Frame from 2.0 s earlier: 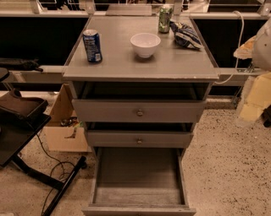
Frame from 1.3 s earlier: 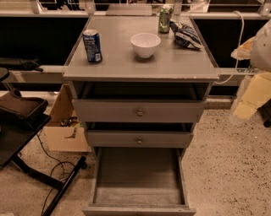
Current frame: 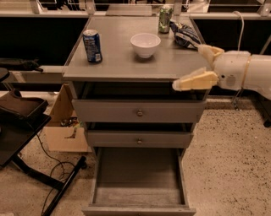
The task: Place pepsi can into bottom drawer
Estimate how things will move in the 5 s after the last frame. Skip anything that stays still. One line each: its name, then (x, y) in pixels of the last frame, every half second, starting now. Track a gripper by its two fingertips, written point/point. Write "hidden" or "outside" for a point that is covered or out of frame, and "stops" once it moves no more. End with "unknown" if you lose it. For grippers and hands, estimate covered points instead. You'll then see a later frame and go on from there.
robot gripper: (173, 86)/(198, 47) (170, 85)/(195, 46) (156, 69)/(183, 33) (135, 55)/(164, 25) (115, 41)/(145, 17) (99, 39)/(130, 18) (83, 43)/(115, 20) (75, 49)/(102, 31) (76, 48)/(92, 38) (75, 47)/(91, 38) (75, 45)/(89, 36)

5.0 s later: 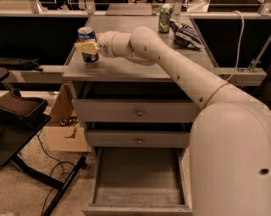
blue pepsi can: (88, 45) (90, 57) (93, 70) (114, 98) (126, 111) (132, 121) (135, 132) (140, 144) (148, 151) (148, 152) (148, 160)
robot gripper: (75, 45)/(89, 36) (77, 61)/(93, 46) (80, 77)/(96, 57) (101, 103)/(118, 85) (114, 115)/(130, 100) (120, 124)/(136, 111) (124, 135)/(138, 123) (130, 147)/(144, 135) (138, 154)/(152, 144) (138, 155)/(152, 145) (139, 162)/(151, 152)

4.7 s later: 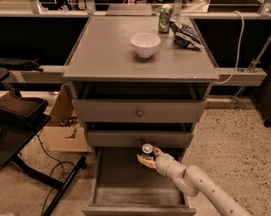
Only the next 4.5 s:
blue pepsi can: (147, 154) (149, 163) (151, 167) (154, 168) (156, 168) (155, 169) (155, 171) stops
robot gripper: (137, 156)/(151, 146) (139, 166)/(152, 155) (142, 170)/(154, 159) (146, 171)/(157, 161) (147, 170)/(158, 161) (147, 171)/(158, 159) (146, 176)/(160, 157) (151, 183)/(168, 156) (168, 189)/(186, 158) (179, 193)/(198, 160)

